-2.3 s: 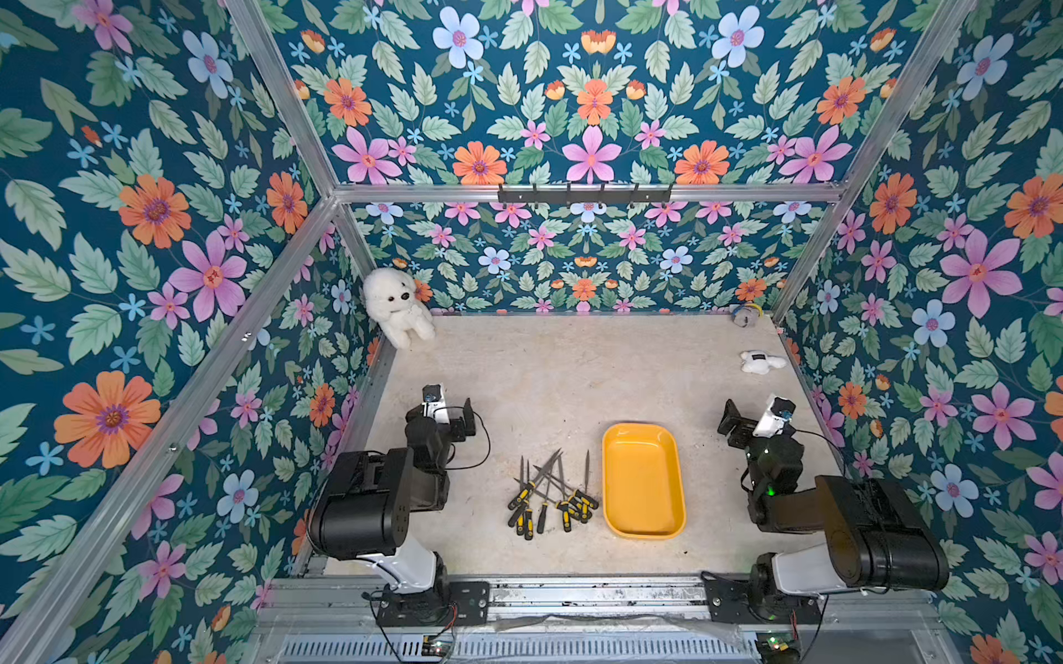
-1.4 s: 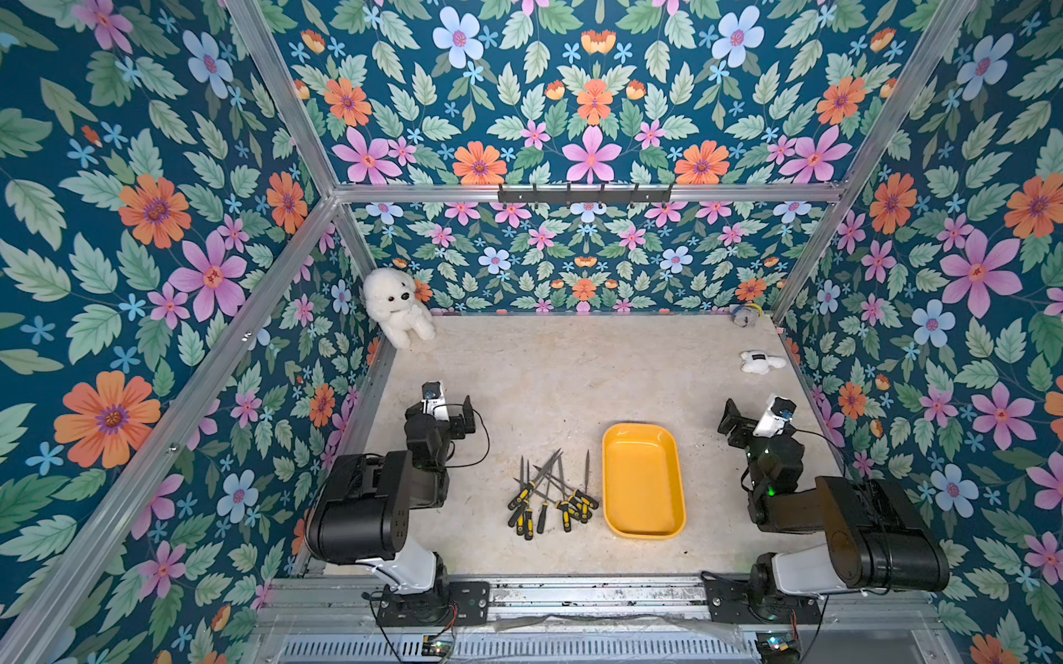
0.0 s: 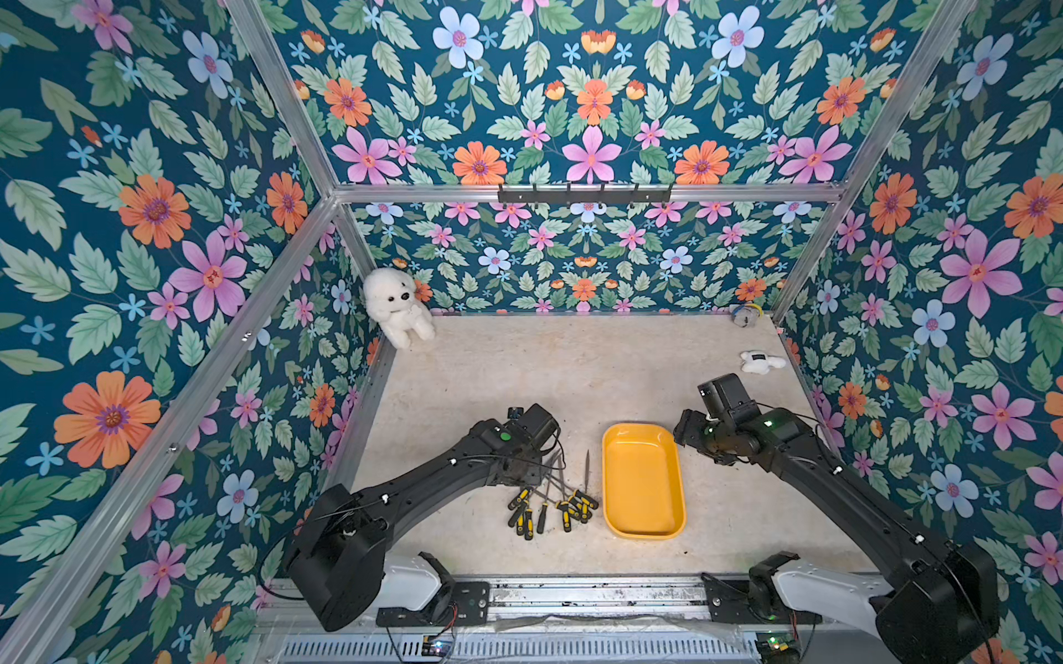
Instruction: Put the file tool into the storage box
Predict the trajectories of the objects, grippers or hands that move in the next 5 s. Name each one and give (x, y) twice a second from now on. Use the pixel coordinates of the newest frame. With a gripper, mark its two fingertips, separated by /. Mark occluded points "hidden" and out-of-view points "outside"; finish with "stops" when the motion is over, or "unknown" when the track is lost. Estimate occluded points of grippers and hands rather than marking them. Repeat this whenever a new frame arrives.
black-handled file: (523, 483) (523, 483) (523, 483) (525, 478) (555, 432) (574, 431) (587, 431) (590, 434) (619, 441) (648, 466) (657, 483)
left gripper: (508, 478)/(535, 480) (510, 488)/(533, 491) (518, 491)/(525, 493) (522, 488)/(528, 488) (550, 453)/(555, 452) (574, 451)/(577, 448) (591, 450)/(593, 445) (596, 451)/(598, 446) (569, 432)/(583, 418) (548, 438)/(566, 423) (541, 450)/(559, 435)
right gripper: (674, 433)/(694, 452) (664, 428)/(684, 447) (659, 427)/(679, 445) (658, 425)/(678, 443) (636, 392)/(653, 410) (607, 396)/(620, 411) (588, 399)/(597, 411) (587, 401)/(593, 408) (616, 410)/(622, 414) (645, 441)/(651, 443) (652, 461)/(659, 462)

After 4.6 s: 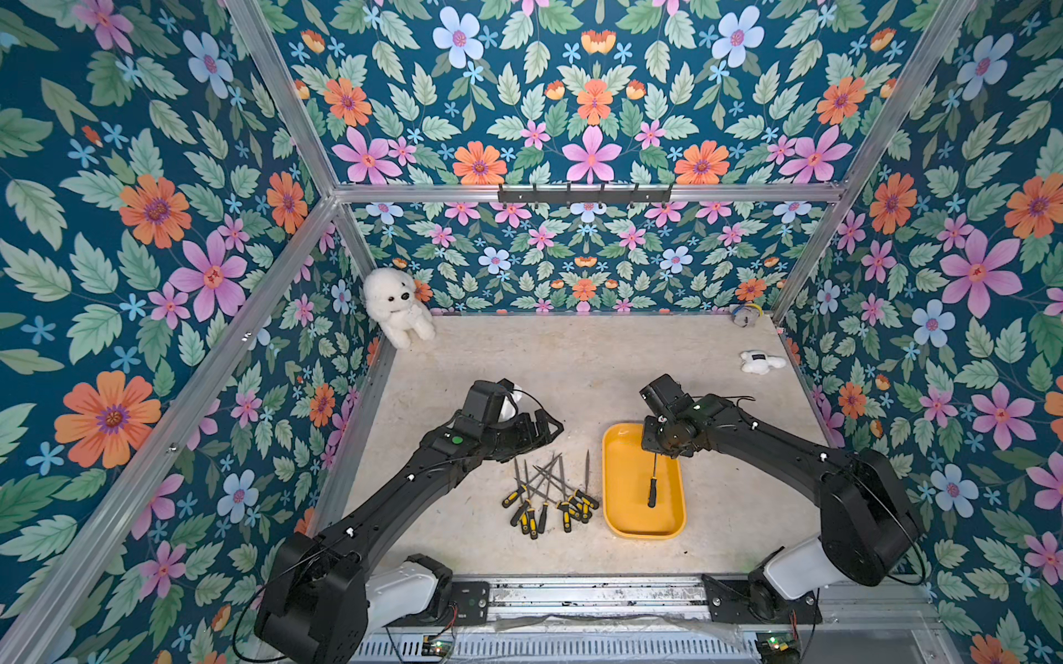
black-handled file: (653, 471) (658, 486) stops
black and yellow file: (535, 491) (535, 491) (535, 491) (535, 491) (535, 491) (534, 486) (534, 479) (565, 456) (593, 439) stops
black and yellow file: (530, 480) (530, 480) (530, 480) (530, 480) (530, 480) hidden hidden (517, 463) stops
left gripper: (545, 442)/(563, 427) (540, 452)/(558, 437) (533, 461)/(551, 447) (527, 466)/(545, 452) (509, 495)/(536, 492) (510, 503)/(530, 504) (519, 497)/(528, 497) (562, 476)/(569, 474) (594, 459)/(597, 454) stops
right gripper: (649, 448)/(656, 450) (653, 465)/(659, 465) (654, 475)/(661, 475) (649, 470)/(668, 470) (644, 453)/(666, 453) (642, 448)/(665, 448) (639, 446)/(662, 447) (622, 420)/(638, 435) (604, 410)/(617, 426) (595, 405)/(605, 419) (595, 406)/(600, 413)

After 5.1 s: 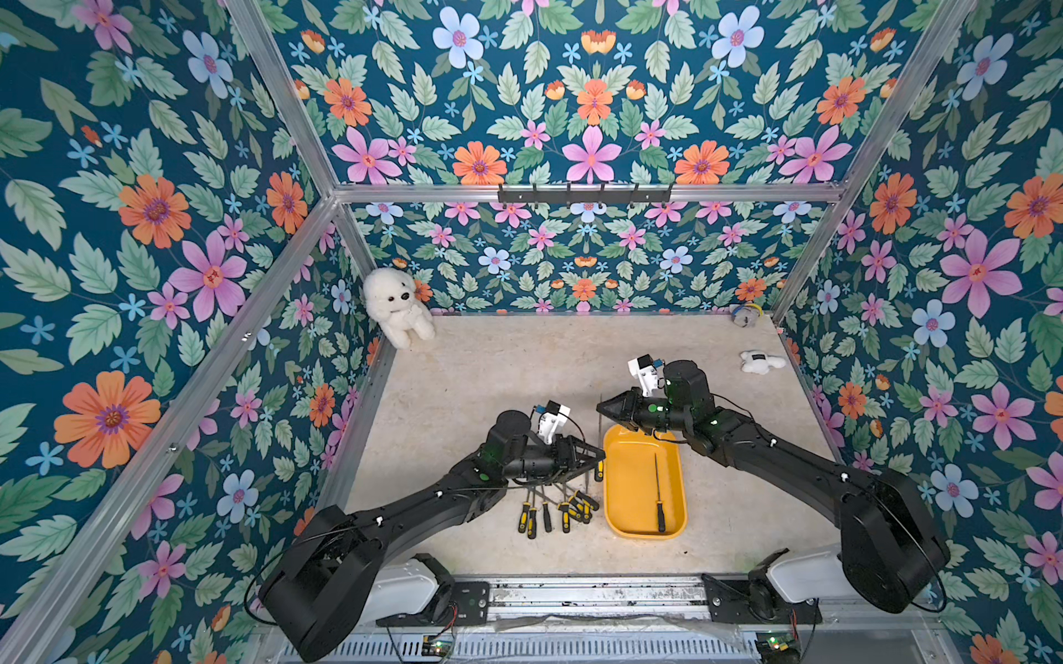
black and yellow file: (600, 442) (638, 465) (647, 489) stops
left gripper: (601, 458)/(605, 453) (565, 447)/(584, 432) (553, 455)/(571, 440) (542, 456)/(561, 441) (518, 454)/(542, 439) (496, 459)/(525, 449) (482, 472)/(511, 470) (478, 476)/(507, 476) (492, 468)/(509, 468) (498, 469)/(506, 469) (508, 470)/(514, 470)
right gripper: (595, 407)/(600, 412) (634, 438)/(641, 441) (642, 465)/(648, 466) (645, 472)/(652, 472) (644, 465)/(659, 466) (641, 457)/(661, 459) (639, 455)/(659, 457) stops

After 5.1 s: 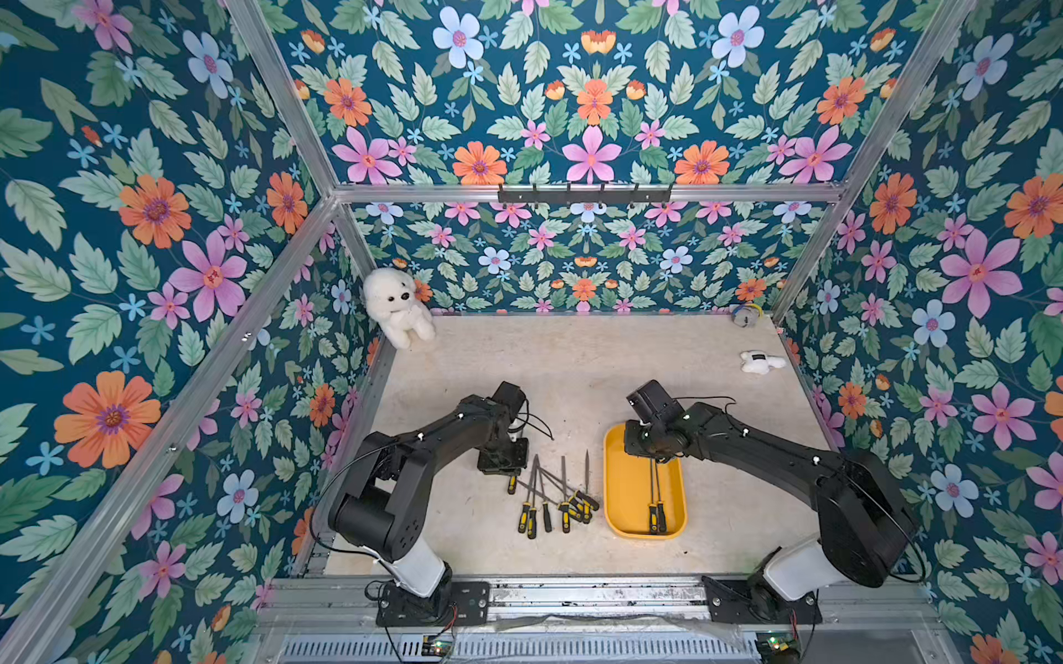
black and yellow file: (517, 460) (548, 447) (578, 435) (580, 437) (589, 439) (623, 451) (642, 482) (640, 491) stops
left gripper: (510, 470)/(517, 470) (544, 461)/(551, 459) (576, 453)/(583, 448) (578, 456)/(585, 450) (572, 454)/(587, 446) (547, 441)/(579, 424) (537, 451)/(569, 436) (532, 458)/(565, 443) (529, 463)/(562, 448) (522, 471)/(556, 455) (512, 498)/(546, 480)
right gripper: (633, 453)/(653, 455) (602, 432)/(618, 439) (573, 412)/(586, 423) (577, 413)/(583, 418) (587, 416)/(592, 420) (621, 432)/(627, 434) (639, 462)/(645, 463) (636, 471)/(644, 471) (636, 476)/(647, 476) (635, 466)/(653, 468) (633, 456)/(651, 458)

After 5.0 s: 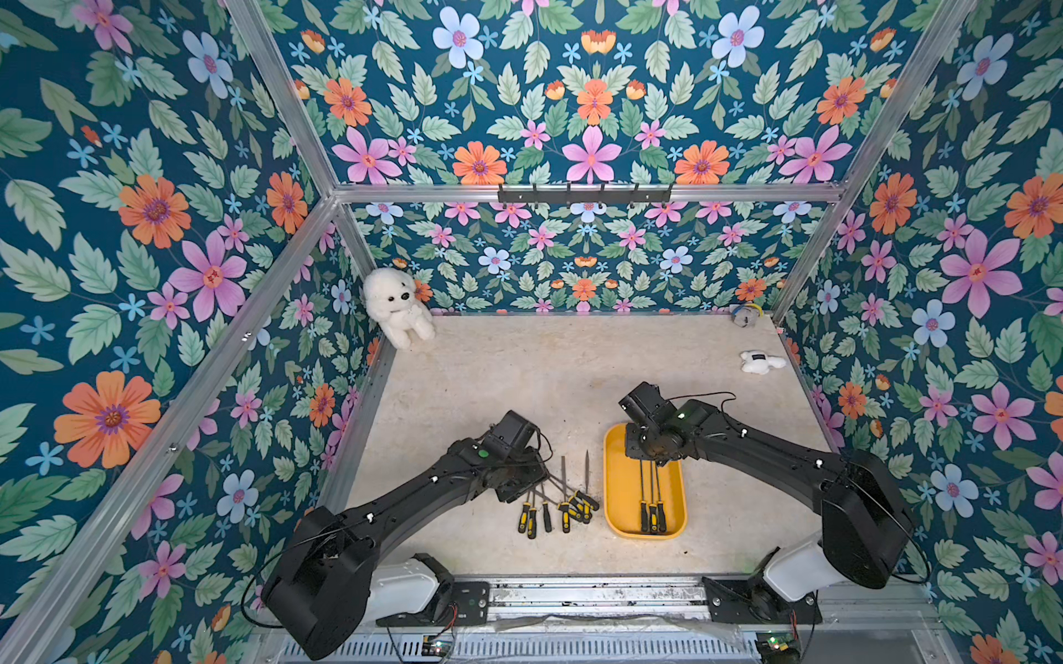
black and yellow file: (528, 495) (528, 495) (531, 495) (531, 495) (530, 495) (555, 474) (586, 448) (592, 450) (594, 453) (619, 469) (637, 487)
left gripper: (512, 498)/(546, 480) (502, 521)/(535, 506) (507, 520)/(536, 508) (511, 522)/(535, 515) (520, 519)/(531, 518) (550, 501)/(558, 499) (586, 480)/(593, 476) (592, 481)/(599, 477) (594, 484)/(601, 479) (579, 479)/(597, 468) (559, 477)/(586, 462)
right gripper: (633, 456)/(651, 458) (633, 458)/(651, 460) (633, 458)/(651, 460) (631, 458)/(650, 460) (631, 459)/(649, 461) (616, 443)/(632, 450) (598, 422)/(611, 435) (591, 419)/(601, 429) (591, 422)/(597, 427) (615, 440)/(621, 443) (634, 462)/(641, 463)

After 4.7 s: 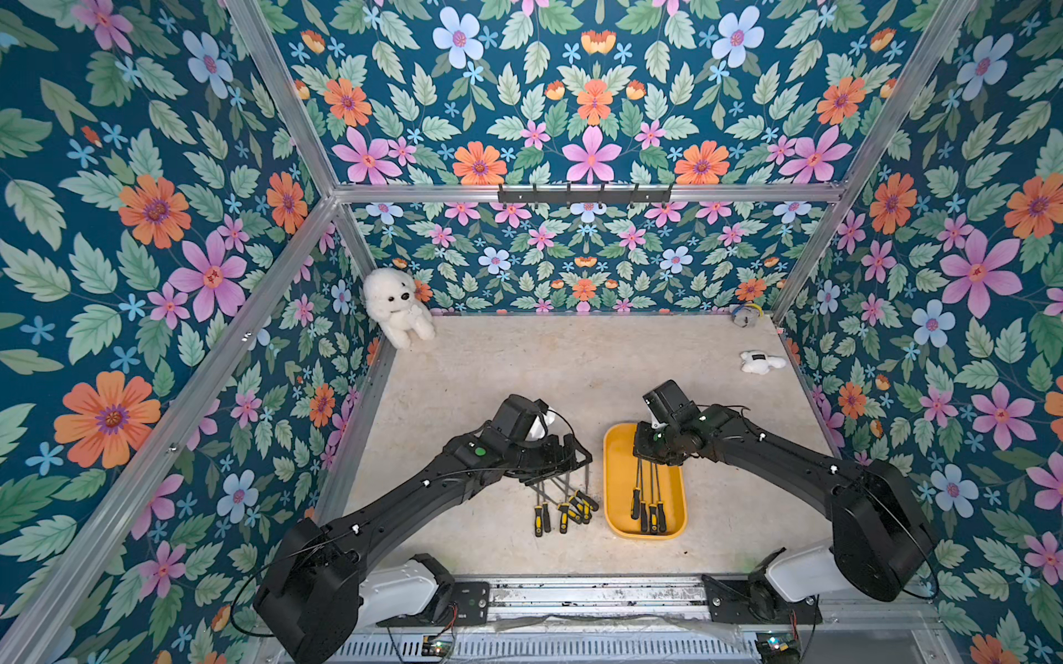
black and yellow file: (538, 500) (538, 500) (538, 500) (538, 500) (538, 500) (538, 500) (538, 500) (538, 500) (536, 500) (550, 472) (579, 467)
left gripper: (566, 473)/(591, 458) (554, 480)/(582, 464) (543, 487)/(574, 470) (523, 506)/(556, 486) (522, 522)/(553, 509) (520, 529)/(553, 516) (519, 530)/(550, 518) (525, 526)/(547, 521) (533, 523)/(541, 521) (549, 502)/(557, 500) (576, 494)/(583, 491)
right gripper: (635, 455)/(641, 456) (634, 467)/(641, 468) (632, 476)/(643, 476) (631, 466)/(649, 468) (631, 460)/(649, 462) (631, 458)/(649, 460) (630, 459)/(648, 461) (630, 460)/(648, 461) (628, 460)/(646, 461) (613, 427)/(626, 440) (588, 423)/(600, 434)

